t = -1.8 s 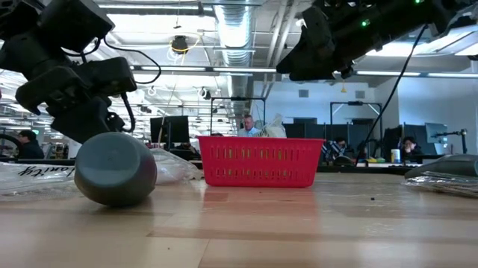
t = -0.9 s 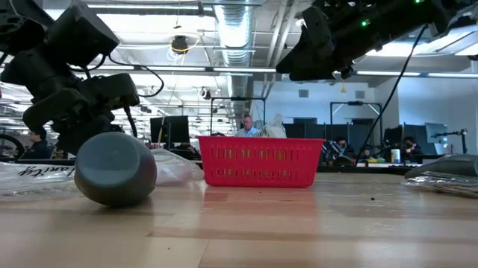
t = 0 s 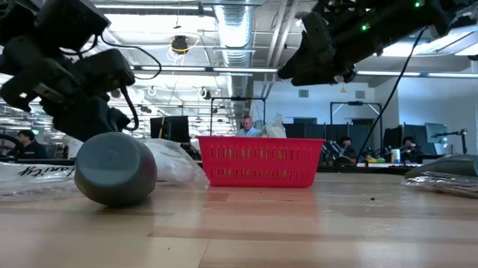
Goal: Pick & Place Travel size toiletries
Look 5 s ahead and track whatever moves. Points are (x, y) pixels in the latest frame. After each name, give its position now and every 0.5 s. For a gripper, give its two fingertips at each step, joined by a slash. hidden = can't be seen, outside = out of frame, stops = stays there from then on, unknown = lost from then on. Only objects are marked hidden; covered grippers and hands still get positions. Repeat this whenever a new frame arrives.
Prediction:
clear bag of white cotton: (173, 162) (151, 131) (158, 101) (194, 94) (228, 112) (250, 130) (262, 142) (263, 147) stops
robot's left gripper: (127, 158)/(127, 158) (128, 115)/(128, 115) (159, 51)/(159, 51) (190, 64)/(190, 64) (224, 81)/(224, 81) (245, 103)/(245, 103) (260, 122)/(260, 122) (260, 101)/(262, 102) (253, 89)/(257, 88) (226, 67)/(227, 62) (222, 57)/(221, 50)
robot's right gripper: (278, 77)/(290, 84) (278, 78)/(290, 85) (275, 73)/(287, 81) (273, 74)/(285, 83) (274, 76)/(285, 84) (275, 78)/(286, 85) (275, 78)/(286, 85) (275, 79)/(286, 86) (291, 92)/(303, 99) (353, 107)/(366, 117) (450, 128)/(463, 134)

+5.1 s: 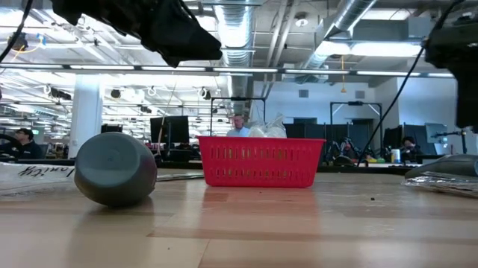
black comb in wrapper: hidden hidden hidden hidden hidden hidden (464, 140) (432, 102) (358, 59) (284, 16) (259, 6)
robot's left gripper: (222, 56)/(220, 48) (221, 54)/(219, 46) (221, 53)/(219, 44) (221, 52)/(219, 44) (221, 52)/(219, 43) (221, 52)/(219, 43) (221, 52)/(219, 43) (223, 47)/(221, 38) (230, 29)/(229, 18) (236, 18)/(236, 6) (244, 9)/outside
robot's right gripper: (465, 129)/outside outside outside outside outside outside outside (466, 119)/(466, 119) (360, 86)/(360, 86) (287, 35)/(287, 35) (267, 26)/(267, 26)

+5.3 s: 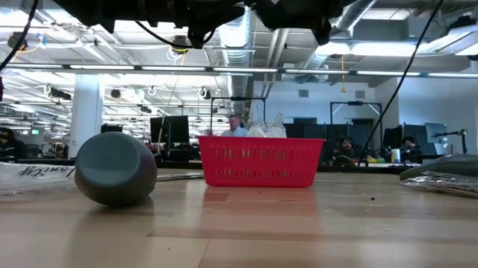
black comb in wrapper: (251, 4) (242, 19) (239, 30) (239, 49) (242, 79) (242, 106) (241, 126) (242, 137) hidden hidden hidden
robot's left gripper: (245, 11)/outside (245, 2)/outside (244, 5)/(244, 5) (243, 28)/(243, 28) (239, 56)/(239, 56) (247, 93)/(247, 93) (251, 112)/(252, 112) (250, 116)/(255, 113) (249, 117)/(254, 113) (214, 118)/(217, 114) (175, 148)/(178, 144)
robot's right gripper: (263, 23)/(263, 23) (247, 48)/(247, 48) (248, 47)/(249, 50) (264, 66)/(267, 71) (275, 69)/(278, 75) (277, 66)/(280, 71) stops

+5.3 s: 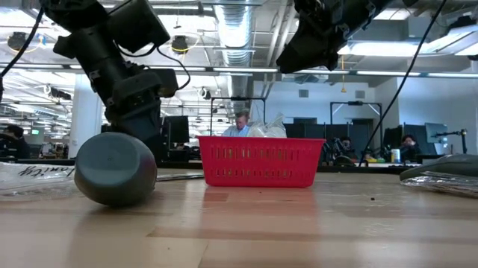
thin flat toiletry packet: (178, 177) (178, 177) (179, 177) (180, 177) (181, 176) (178, 165) (175, 153) (172, 141) (180, 124) (201, 119) (221, 128)
robot's left gripper: (161, 160)/(165, 157) (158, 160)/(162, 157) (158, 173)/(165, 171) (162, 180)/(171, 181) (153, 182)/(157, 184) (155, 179)/(155, 179) (152, 152)/(152, 152) (152, 136)/(152, 136) (162, 118)/(162, 118) (187, 110)/(187, 110) (206, 126)/(206, 126)

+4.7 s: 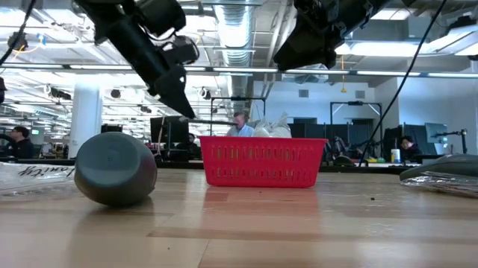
thin flat toiletry packet: (208, 121) (230, 132) (243, 135) hidden hidden hidden hidden hidden hidden hidden hidden
robot's left gripper: (194, 118)/(194, 118) (214, 126)/(214, 126) (229, 129)/(229, 129) (229, 137)/(229, 137) (231, 134)/(232, 136) (220, 117)/(222, 115) (213, 77)/(211, 69) (211, 70)/(209, 61) (212, 68)/(209, 59) stops
robot's right gripper: (274, 63)/(277, 68) (273, 62)/(276, 68) (272, 61)/(275, 67) (272, 61)/(275, 67) (272, 61)/(275, 67) (309, 91)/(313, 96) (402, 122)/(408, 124) (441, 126)/(453, 127) (449, 149)/(470, 147) (445, 176)/(468, 176) (444, 191)/(463, 190)

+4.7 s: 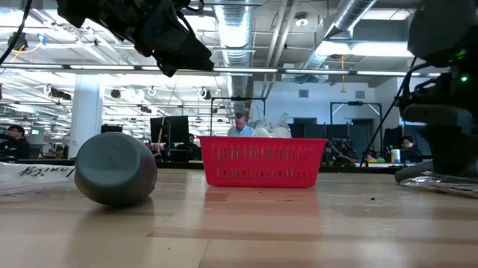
gray toiletry bottle: (445, 170) (439, 166) (408, 135) (351, 80) (309, 52) (286, 87) (270, 103) (259, 115) (252, 157) (261, 164) (261, 164)
robot's left gripper: (213, 67)/(210, 57) (214, 66)/(211, 57) (214, 65)/(211, 56) (216, 61)/(214, 52) (220, 55)/(217, 45) (222, 51)/(220, 40) stops
robot's right gripper: (443, 186)/(467, 186) (443, 191)/(461, 190) (407, 153)/(421, 154) (343, 89)/(353, 97) (300, 54)/(307, 67) (279, 106)/(288, 114) (262, 120)/(271, 127) (254, 120)/(264, 128) (248, 117)/(262, 127) (287, 111)/(299, 122) (405, 125)/(411, 134)

